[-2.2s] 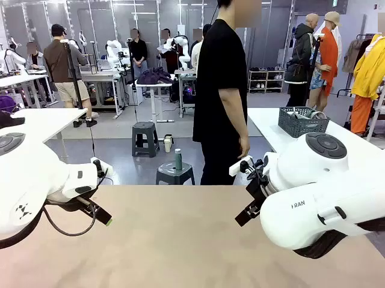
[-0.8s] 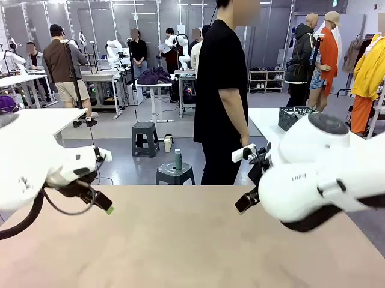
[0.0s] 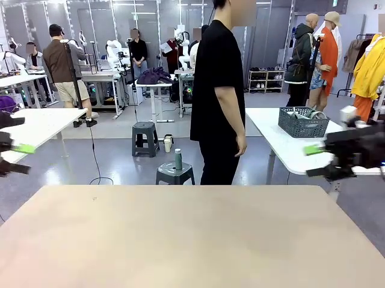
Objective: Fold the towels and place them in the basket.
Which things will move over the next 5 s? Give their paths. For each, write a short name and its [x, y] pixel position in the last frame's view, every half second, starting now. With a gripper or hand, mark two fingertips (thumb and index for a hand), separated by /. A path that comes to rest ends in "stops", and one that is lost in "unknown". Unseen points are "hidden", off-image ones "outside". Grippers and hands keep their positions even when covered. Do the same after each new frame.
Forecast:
dark gray plastic basket: [303, 122] [303, 122] [303, 122] [303, 118] [303, 101] [304, 83] [306, 69] [308, 68] [306, 92] [302, 128] [316, 138]
green towel: [309, 116] [309, 116] [309, 116] [308, 114] [304, 100] [300, 87] [298, 87] [288, 102] [282, 110] stops
blue-gray towel: [303, 120] [303, 120] [303, 120] [302, 117] [300, 104] [297, 91] [285, 97] [274, 109] [271, 112] stops
off-white towel: [301, 117] [301, 117] [301, 117] [300, 115] [298, 103] [296, 92] [289, 100] [285, 112] hidden hidden hidden
light blue towel: [304, 123] [304, 123] [304, 123] [303, 120] [301, 105] [299, 90] [288, 99] [281, 115] [281, 119] stops
hand on the left: [244, 152]/[236, 156] [243, 149]/[235, 153] [264, 135]/[260, 140] [310, 111]/[312, 115] [309, 94]/[312, 96] [308, 77]/[312, 76] [308, 65]/[314, 62] [308, 64]/[315, 61] [294, 89]/[298, 90] [272, 127]/[270, 133] [258, 141]/[256, 148]
hand on the right: outside outside outside [292, 95]/[296, 100] [290, 84]/[294, 85] [288, 72]/[292, 71] [287, 65]/[290, 62] [289, 64]/[293, 62] [292, 83]/[298, 82] [294, 113]/[303, 113] [304, 119]/[309, 121]
robot's left gripper: [38, 154]/[34, 171] outside outside stops
robot's right gripper: [303, 173]/[301, 152] [381, 181]/[384, 154] outside stops

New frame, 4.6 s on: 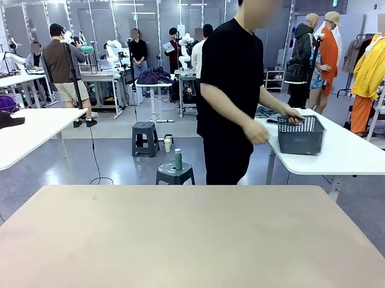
dark gray plastic basket: [301, 135] [320, 139] [339, 142] [351, 145] stops
green towel: [282, 110] [282, 110] [282, 110] [282, 110] [282, 110] [282, 110] [280, 98] [269, 96] [244, 122] [213, 147] [188, 165]
hand on the left: [267, 134]/[265, 142] [256, 143]/[254, 149] [245, 151]/[242, 156] [242, 154]/[239, 159] [250, 149]/[246, 153] [257, 143]/[253, 148] [263, 127]/[259, 133] [260, 106]/[259, 113] [236, 103]/[238, 108] [195, 124]/[197, 129] [160, 140]/[161, 146]
hand on the right: [295, 119]/[304, 119] [306, 119]/[310, 122] [318, 119]/[316, 125] [316, 116]/[313, 124] [295, 110]/[294, 116] [274, 103]/[276, 108] [275, 80]/[278, 83] [270, 68]/[273, 72] [242, 91]/[246, 96] [223, 118]/[227, 124] [211, 140]/[214, 146]

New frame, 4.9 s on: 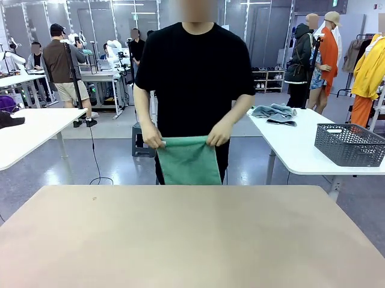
green towel: [189, 166] [186, 159] [184, 151] [178, 166] [184, 238] stops
blue-gray towel: [271, 112] [271, 112] [271, 112] [271, 112] [271, 112] [271, 112] [271, 112] [271, 112] [271, 112] [272, 108] [277, 86]
hand on the left: [162, 141]/[164, 146] [150, 136]/[152, 143] [138, 130]/[140, 140] [123, 121]/[117, 132] [143, 192]/[144, 203] [156, 171]/[153, 181] [190, 172]/[187, 179] [218, 167]/[213, 173] [253, 144]/[248, 149] [271, 122]/[268, 128] [282, 104]/[280, 111]
hand on the right: [208, 140]/[212, 146] [220, 139]/[221, 147] [233, 138]/[230, 149] [236, 126]/[243, 138] [224, 192]/[230, 204] [229, 166]/[235, 172] [218, 147]/[220, 153] [230, 128]/[233, 135] [247, 112]/[249, 116] outside [274, 50]/[276, 55]
robot's left gripper: outside outside outside outside outside outside outside outside [2, 154]/[11, 143] [44, 186]/[58, 162] [46, 192]/[60, 167]
robot's right gripper: outside outside outside outside outside outside outside [375, 167]/[378, 145] [319, 152]/[324, 151] [289, 173]/[299, 193] [289, 177]/[299, 198]

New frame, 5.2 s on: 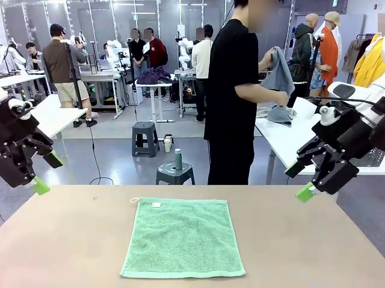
blue-gray towel: [279, 77] [267, 95] [265, 111] [288, 111] [297, 113] [277, 127] [280, 131] [280, 131] [283, 127] [286, 132] [287, 134]
hand on the left: [287, 97]/[285, 104] [277, 92]/[275, 101] [282, 101]/[280, 109] [298, 100]/[297, 107] [294, 105]/[293, 112] [285, 124]/[282, 131] [303, 136]/[298, 143] [305, 139]/[302, 145] [289, 136]/[285, 143] [282, 134]/[278, 141] [288, 130]/[283, 138]
hand on the right: [274, 50]/[276, 55] [271, 65]/[275, 68] [271, 83]/[275, 85] [278, 86]/[282, 89] [285, 82]/[289, 85] [271, 104]/[274, 107] [289, 114]/[292, 118] [286, 118]/[289, 122] [290, 111]/[295, 116] [295, 121]/[301, 124] [299, 125]/[305, 127]
robot's left gripper: [46, 191]/[60, 166] [87, 220]/[101, 193] [97, 238]/[109, 209] [109, 266]/[120, 235] [119, 285]/[126, 254] [120, 286]/[127, 255] [121, 284]/[129, 253] outside/[131, 257] outside/[133, 260] outside/[133, 262] [128, 281]/[129, 276]
robot's right gripper: [289, 176]/[299, 198] [277, 188]/[287, 212] [253, 225]/[261, 253] [242, 231]/[247, 260] [238, 241]/[244, 271] [239, 244]/[244, 273] [239, 248]/[246, 278] [237, 253]/[243, 283] [235, 258]/outside [235, 261]/[239, 286] [233, 263]/[235, 279]

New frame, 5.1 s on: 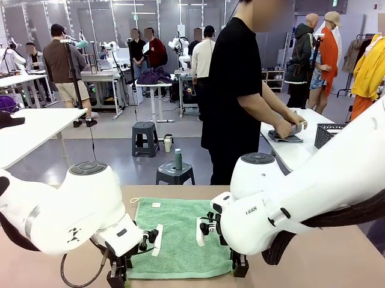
green towel: [182, 239] [182, 241] [182, 241] [182, 235] [182, 238] [181, 235] [182, 229] [180, 230] [181, 227] stops
blue-gray towel: [287, 133] [286, 137] [289, 141] [299, 151] [309, 154] hidden hidden [309, 154] stops
off-white towel: [285, 114] [285, 114] [285, 114] [285, 114] [285, 114] [285, 114] [285, 114] hidden hidden [282, 69] [280, 86]
hand on the left: [290, 129]/[285, 137] [295, 139]/[292, 145] [298, 142]/[295, 149] [312, 151]/[309, 158] [285, 155]/[282, 162] [235, 154]/[230, 158] outside outside outside [271, 118]/[270, 125] [276, 97]/[277, 102]
hand on the right: [299, 123]/[306, 126] [280, 121]/[283, 124] outside outside outside [266, 115]/[272, 116] outside [268, 101]/[273, 104] [260, 102]/[263, 106] [271, 71]/[275, 72] [277, 69]/[282, 67]
robot's left gripper: [128, 282]/[130, 273] [128, 277]/[129, 274] [130, 272]/[130, 271] [131, 250]/[131, 249] [131, 259]/[131, 258] [127, 251]/[127, 250] [130, 227]/[130, 226] [132, 220]/[132, 219] [136, 213]/[136, 212] [139, 210]/[139, 209] [139, 213]/[138, 194]
robot's right gripper: [233, 264]/[235, 277] [234, 269]/[234, 272] [233, 267]/[233, 270] [232, 260]/[232, 263] [233, 263]/[233, 266] [234, 254]/[234, 257] [230, 230]/[230, 233] [223, 218]/[223, 220] [226, 212]/[226, 214] [228, 214]/[227, 215] [227, 199]/[222, 215]

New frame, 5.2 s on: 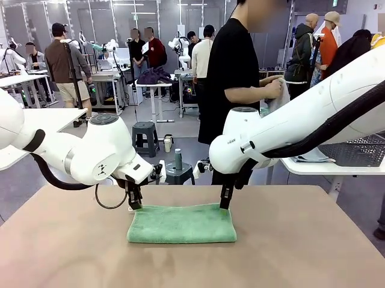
off-white towel: [279, 98] [278, 103] hidden hidden [307, 78] hidden hidden hidden [279, 122] [281, 119] hidden
hand on the left: [279, 83]/[282, 88] [285, 86]/[287, 91] [300, 94]/[305, 97] outside [318, 61]/[320, 67] outside [278, 107]/[279, 112] outside outside [276, 128]/[276, 135] [276, 128]/[275, 135]
hand on the right: [277, 77]/[283, 76] [272, 85]/[277, 85] [268, 91]/[273, 92] outside [294, 56]/[298, 55] outside outside [284, 110]/[289, 111] outside [284, 113]/[290, 118] [285, 121]/[290, 124]
robot's left gripper: [141, 208]/[140, 197] [142, 206]/[141, 187] [141, 208]/[141, 189] [127, 213]/[120, 193] [92, 213]/[81, 193] [69, 208]/[56, 189] stops
robot's right gripper: [226, 202]/[223, 212] [227, 192]/[223, 209] [226, 191]/[222, 208] [236, 185]/[222, 199] [250, 197]/[228, 205] [254, 202]/[229, 207] [253, 207]/[228, 212] [249, 218]/[223, 218] [247, 224]/[221, 222] [235, 228]/[229, 228] [230, 225]/[230, 225]

